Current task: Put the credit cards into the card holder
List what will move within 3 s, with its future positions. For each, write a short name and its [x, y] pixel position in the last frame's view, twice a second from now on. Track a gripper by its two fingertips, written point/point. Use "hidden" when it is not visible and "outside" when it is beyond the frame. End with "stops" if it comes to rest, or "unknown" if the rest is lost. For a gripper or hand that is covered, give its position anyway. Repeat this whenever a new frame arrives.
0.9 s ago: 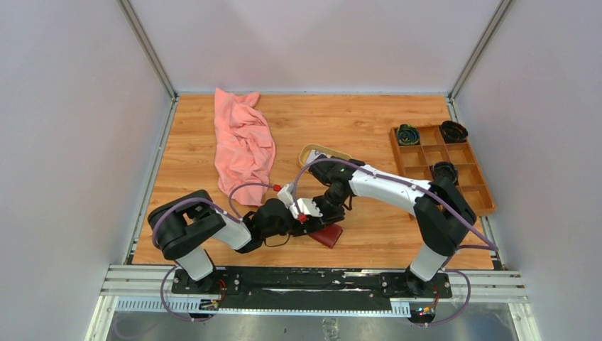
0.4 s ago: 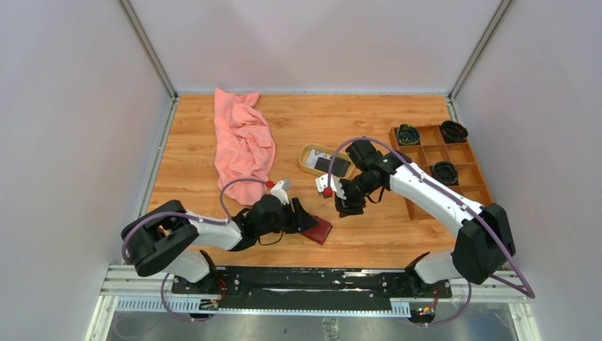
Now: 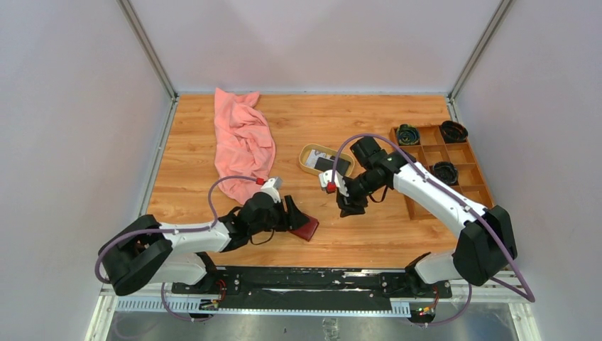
dark red card holder: [302, 226] [297, 228] [293, 229] stops
robot's left gripper: [297, 219]/[308, 218] [288, 222]/[299, 219] [286, 228]/[297, 225] [277, 228]/[292, 228] [250, 171]/[275, 179] [196, 154]/[229, 161] [192, 165]/[224, 171]
robot's right gripper: [341, 216]/[337, 203] [337, 219]/[334, 207] [302, 225]/[302, 224] [310, 214]/[310, 211] [370, 168]/[383, 147] [387, 151]/[409, 135] [389, 149]/[411, 131]

